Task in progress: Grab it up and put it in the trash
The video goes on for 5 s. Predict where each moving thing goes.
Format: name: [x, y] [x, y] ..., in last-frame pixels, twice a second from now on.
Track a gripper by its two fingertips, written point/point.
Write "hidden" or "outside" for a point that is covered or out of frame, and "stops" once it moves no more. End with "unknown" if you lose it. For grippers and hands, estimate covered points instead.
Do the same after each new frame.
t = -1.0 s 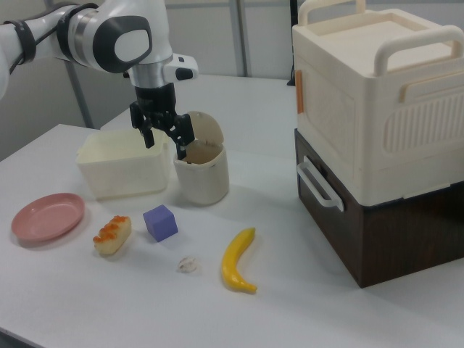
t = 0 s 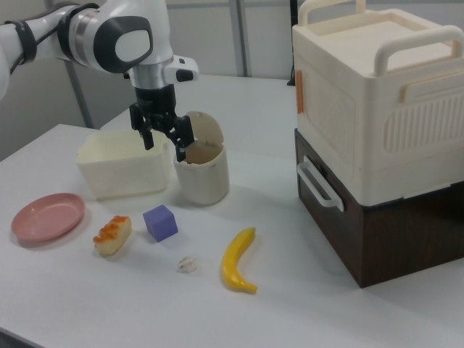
crumpled white paper ball: [187, 265] [187, 265] [187, 265] [187, 265] [187, 265] [187, 265] [187, 265] [187, 265] [187, 265] [184, 256] [178, 234]
gripper: [181, 159]/[152, 149] [181, 160]/[152, 149] [180, 161]/[151, 150] [179, 163]/[150, 153] [178, 164]/[148, 153] [174, 169]/[145, 159] [169, 180]/[140, 171] [184, 205]/[155, 200] [208, 246]/[178, 243] [203, 261]/[177, 258] [196, 259]/[186, 259]

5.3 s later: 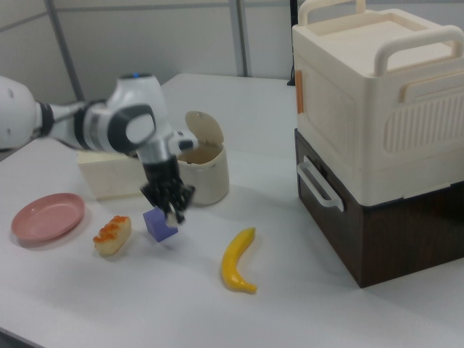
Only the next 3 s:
crumpled white paper ball: [173, 220] [106, 182] [111, 159] hidden hidden hidden hidden
gripper: [183, 225]/[173, 223] [113, 188]/[105, 186] [127, 154]/[119, 152] [195, 139]/[186, 137] [203, 136]/[181, 130] [174, 158]/[151, 152] [156, 160]/[130, 151]

